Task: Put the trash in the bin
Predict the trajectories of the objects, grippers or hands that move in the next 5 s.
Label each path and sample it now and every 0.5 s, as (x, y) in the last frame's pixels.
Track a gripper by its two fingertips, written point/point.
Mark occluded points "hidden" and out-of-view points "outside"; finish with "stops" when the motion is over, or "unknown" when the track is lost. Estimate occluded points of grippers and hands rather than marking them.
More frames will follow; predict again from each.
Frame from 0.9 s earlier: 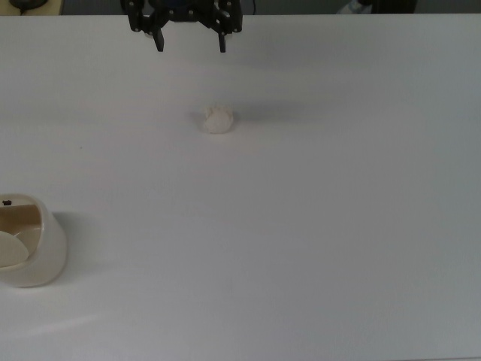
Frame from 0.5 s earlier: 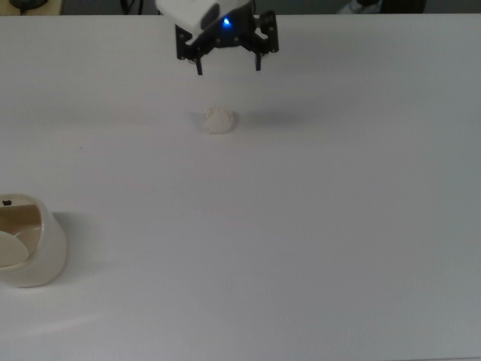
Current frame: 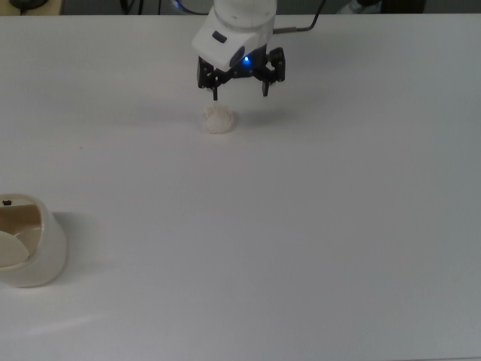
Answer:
crumpled white paper ball: (218, 120) (218, 120) (218, 120) (218, 120) (217, 120) (216, 122) (199, 130) (140, 151) (64, 181) hidden hidden
gripper: (217, 95)/(262, 92) (216, 106)/(259, 103) (209, 116)/(250, 114) (196, 128)/(234, 127) (194, 126)/(233, 125) (202, 127)/(229, 126) (199, 136)/(214, 138) (139, 154)/(156, 159) (64, 188)/(80, 196) outside/(5, 214) outside

